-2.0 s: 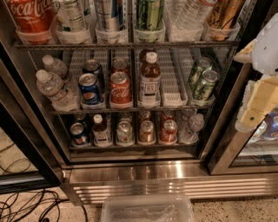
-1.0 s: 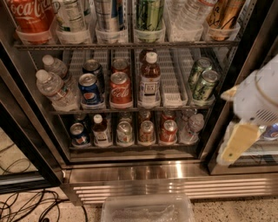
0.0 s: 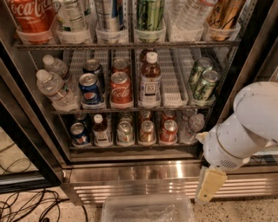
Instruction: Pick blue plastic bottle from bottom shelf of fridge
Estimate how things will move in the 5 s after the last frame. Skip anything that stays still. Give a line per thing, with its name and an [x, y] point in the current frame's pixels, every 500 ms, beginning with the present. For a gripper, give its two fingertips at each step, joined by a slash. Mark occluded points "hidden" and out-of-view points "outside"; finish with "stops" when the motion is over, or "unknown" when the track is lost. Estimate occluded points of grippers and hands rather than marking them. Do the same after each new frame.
robot gripper: [196, 136]/[199, 202] [186, 145]/[187, 209] [175, 154]/[175, 215] [157, 159]/[155, 218] [146, 161]/[143, 219] [139, 161]/[134, 219] [132, 161]/[126, 219] [127, 156]/[117, 209] [123, 150]/[108, 199] [119, 149]/[100, 195] [118, 147]/[94, 192]

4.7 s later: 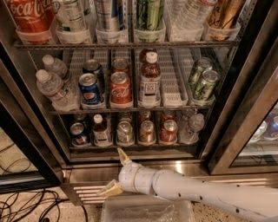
robot gripper: [118, 148]/[97, 194] [118, 147]/[93, 191] [119, 146]/[89, 188] [121, 146]/[87, 185] [119, 147]/[84, 185] [115, 143]/[79, 179] [112, 141]/[76, 176] [111, 140]/[73, 174] [112, 138]/[74, 167] [112, 137]/[77, 159] [112, 137]/[80, 154]

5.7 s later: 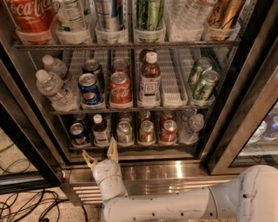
robot gripper: [113, 137]/[83, 151] [112, 135]/[83, 149] [111, 134]/[85, 145] [111, 133]/[88, 141] [112, 130]/[88, 138] [112, 128]/[89, 136] [111, 128]/[92, 134] stops

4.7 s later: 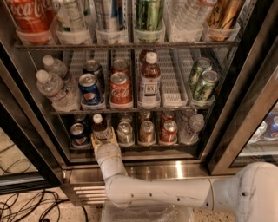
tea bottle with white cap: [101, 130] [101, 130] [99, 131] [99, 131] [100, 132] [117, 133] [137, 131] [142, 130] [141, 132] [139, 134] [135, 139]
robot gripper: [111, 127]/[92, 134] [111, 126]/[91, 133] [109, 126]/[90, 133] [110, 126]/[90, 133] [110, 126]/[89, 135] [128, 129]/[106, 138] [147, 130]/[125, 137] [152, 126]/[131, 136] [150, 128]/[131, 140] [149, 129]/[130, 144] [143, 133]/[126, 149]

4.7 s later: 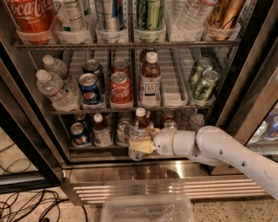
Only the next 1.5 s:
tea bottle with white cap: [139, 135] [132, 141] [126, 147] [121, 151]
robot gripper: [148, 130]/[130, 145] [141, 135]/[124, 152] [134, 140]/[117, 159] [129, 143]/[113, 163]

